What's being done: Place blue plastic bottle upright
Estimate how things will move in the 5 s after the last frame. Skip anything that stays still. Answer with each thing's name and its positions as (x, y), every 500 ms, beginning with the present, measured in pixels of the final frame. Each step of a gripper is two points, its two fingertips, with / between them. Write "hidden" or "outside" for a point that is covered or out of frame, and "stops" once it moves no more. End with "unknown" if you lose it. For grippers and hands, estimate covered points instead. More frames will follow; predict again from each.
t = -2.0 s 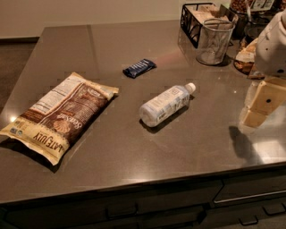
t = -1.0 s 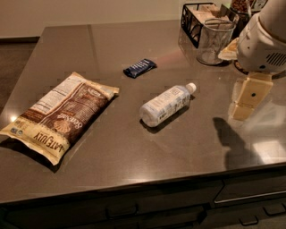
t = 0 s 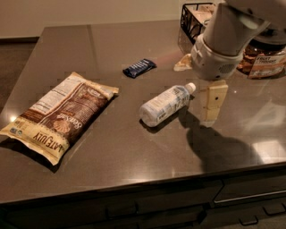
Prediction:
clear plastic bottle with white cap: (166, 105) (166, 105) (166, 105) (166, 105) (166, 105) (167, 104) (168, 102) (167, 88) (167, 76) (163, 71) (161, 70)
robot gripper: (207, 126)/(174, 69) (201, 125)/(161, 77) (195, 125)/(149, 86) (197, 122)/(150, 89) (196, 118)/(153, 88) (187, 113)/(159, 91) (181, 109)/(164, 92) (181, 95)/(162, 77) (182, 84)/(161, 64) (179, 79)/(156, 60) (178, 77)/(154, 58)

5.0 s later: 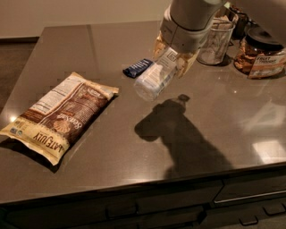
clear plastic bottle with white cap: (161, 70) (163, 63) (163, 57) (159, 57) (155, 55) (153, 50) (152, 47) (152, 48) (153, 52) (158, 57) (160, 62)
robot gripper: (178, 77)/(154, 58) (179, 71)/(154, 52) (177, 63)/(152, 45) (172, 61)/(147, 46) (164, 58)/(142, 47) (160, 53)/(139, 45) (159, 50)/(138, 42) (160, 49)/(139, 42) (161, 49)/(139, 46) (167, 53)/(144, 52) (170, 57)/(147, 59)

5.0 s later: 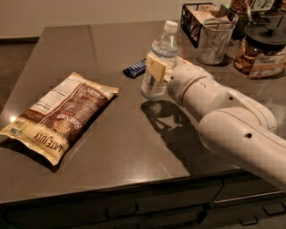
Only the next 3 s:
clear plastic bottle with white cap: (160, 62) (159, 65) (156, 69) (155, 73) (155, 76) stops
robot gripper: (170, 57)/(147, 59) (169, 60)/(145, 63) (167, 64)/(143, 69) (166, 66)/(142, 71) (166, 68)/(141, 74) stops

